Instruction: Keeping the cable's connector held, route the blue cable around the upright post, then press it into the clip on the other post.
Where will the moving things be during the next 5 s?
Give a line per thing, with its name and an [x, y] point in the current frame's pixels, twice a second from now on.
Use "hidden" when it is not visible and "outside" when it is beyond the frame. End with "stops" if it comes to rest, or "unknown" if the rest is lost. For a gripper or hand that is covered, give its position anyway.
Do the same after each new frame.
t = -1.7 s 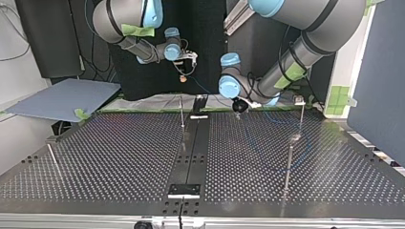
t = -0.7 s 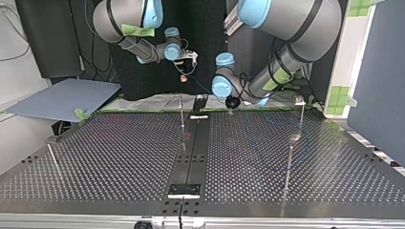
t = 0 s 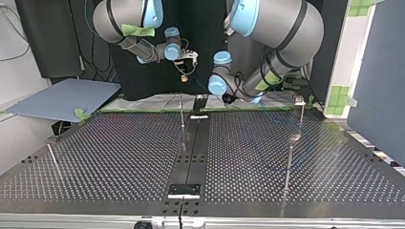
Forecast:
robot's left gripper: [229, 104] [226, 103] [224, 98] [225, 98] [224, 98] [221, 99] [217, 99] [214, 96] [209, 96] [203, 99] [199, 98]
robot's right gripper: [184, 77] [186, 76] [186, 76] [185, 78] [184, 79] [183, 81] [181, 82] [181, 84] [180, 86] [176, 88] [173, 89]

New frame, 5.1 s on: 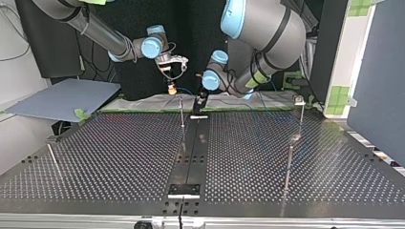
blue cable with connector: [257, 120] [257, 120] [257, 120] [257, 119] [256, 118] [255, 118] [255, 118] [253, 117] [251, 117] stops
robot's right gripper: [172, 89] [172, 89] [172, 89] [172, 89] [170, 89] [167, 87] [166, 88] [160, 90] [152, 93] stops

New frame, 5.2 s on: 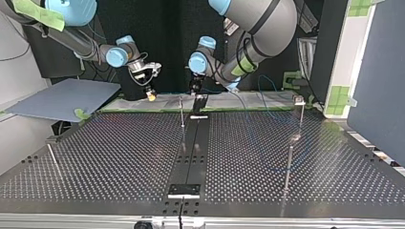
robot's left gripper: [192, 94] [192, 96] [189, 100] [192, 96] [189, 100] [185, 107] [186, 104] [187, 110] [192, 114] [193, 118] [196, 118]
robot's right gripper: [152, 96] [152, 97] [152, 97] [151, 98] [150, 100] [150, 104] [150, 104] [147, 108] [145, 113] [143, 116] [143, 117]

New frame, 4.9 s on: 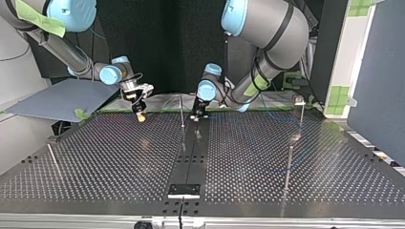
robot's left gripper: [195, 119] [196, 115] [197, 108] [191, 98] [185, 96] [186, 94] [186, 93] [185, 92] [185, 93] [190, 89] [199, 82]

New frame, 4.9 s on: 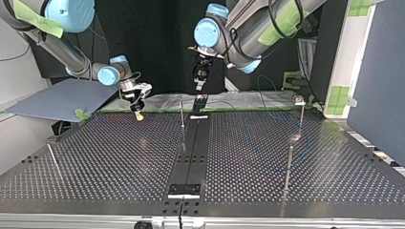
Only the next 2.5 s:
robot's left gripper: [197, 83] [204, 76] stops

